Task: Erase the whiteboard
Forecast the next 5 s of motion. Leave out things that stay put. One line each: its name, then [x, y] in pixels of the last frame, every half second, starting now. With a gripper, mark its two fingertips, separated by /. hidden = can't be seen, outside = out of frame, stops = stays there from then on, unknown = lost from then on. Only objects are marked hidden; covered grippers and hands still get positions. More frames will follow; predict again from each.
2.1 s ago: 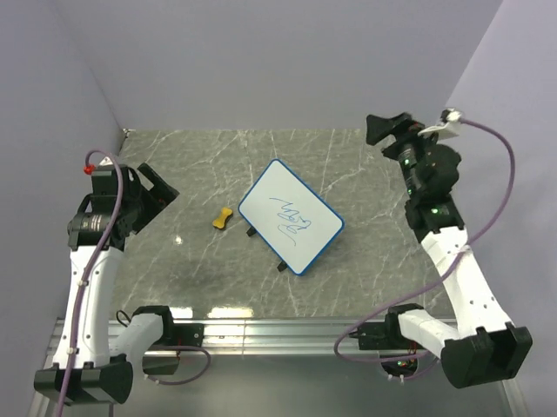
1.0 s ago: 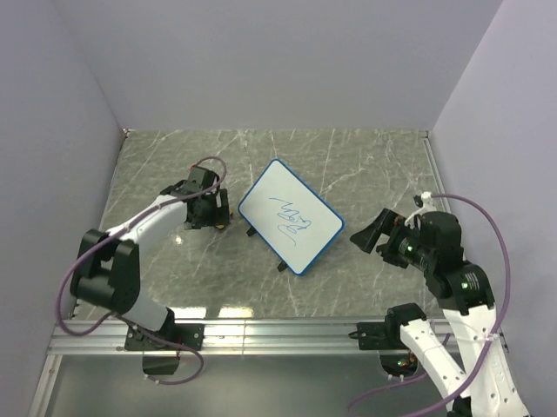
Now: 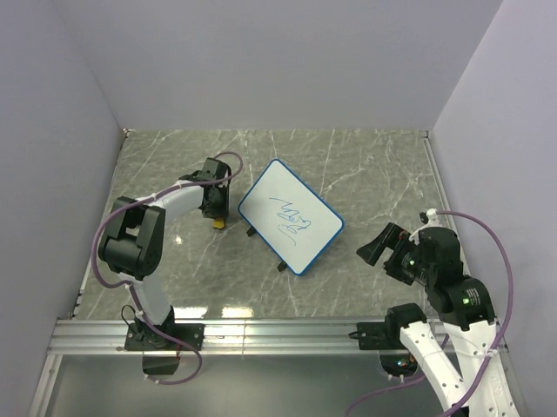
yellow bone-shaped eraser: [220, 217] [222, 211] [243, 201] [294, 220] [301, 236] [286, 245] [287, 252] [294, 252] [270, 226] [280, 225] [300, 237]
robot's left gripper: [218, 217]/[225, 217] [222, 217]/[223, 217] [244, 191]/[245, 191] [295, 218]/[296, 218] [312, 231]/[313, 231] [268, 247]/[269, 247] [299, 252]/[300, 252] [285, 256]/[285, 256] [269, 215]/[270, 214] [275, 222]/[276, 222] [311, 241]/[312, 241]
robot's right gripper: [359, 250]/[384, 263] [342, 225]/[365, 235] [328, 204]/[345, 211] [327, 217]/[333, 219] [327, 221]/[330, 222] [329, 225]/[331, 225] [329, 225]/[331, 225] [328, 223]/[330, 223] [329, 225]/[330, 225] stops

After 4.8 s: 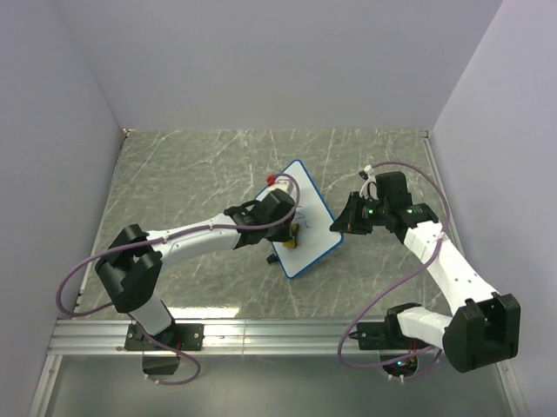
yellow bone-shaped eraser: [292, 236] [317, 238] [282, 216] [293, 209] [309, 218] [282, 213] [294, 220] [302, 221] [299, 192] [298, 184] [312, 199]
robot's left gripper: [293, 235]/[294, 235] [320, 236]/[321, 236] [275, 212]/[276, 212] [289, 209]/[289, 209] [312, 219]/[313, 219] [276, 211]/[277, 211] [294, 219]/[294, 219] [304, 222]/[305, 222] [299, 186]/[299, 186] [295, 183]/[296, 183] [313, 199]/[314, 199]

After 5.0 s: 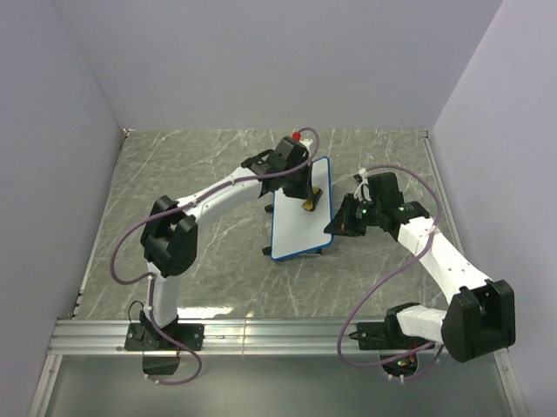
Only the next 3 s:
yellow bone-shaped eraser: [312, 199] [301, 197] [236, 189] [216, 233] stops
robot's left gripper: [313, 199]/[314, 199] [301, 194]/[301, 194] [234, 186]/[234, 186] [209, 225]/[219, 223] [203, 231]/[224, 226] [188, 211]/[214, 199] [164, 220]/[188, 204]
robot's right gripper: [326, 231]/[327, 231] [323, 228]/[324, 228] [323, 233]/[324, 233] [323, 240]/[324, 240] [315, 231]/[337, 238] [347, 213]/[369, 218] [355, 215]/[376, 226]

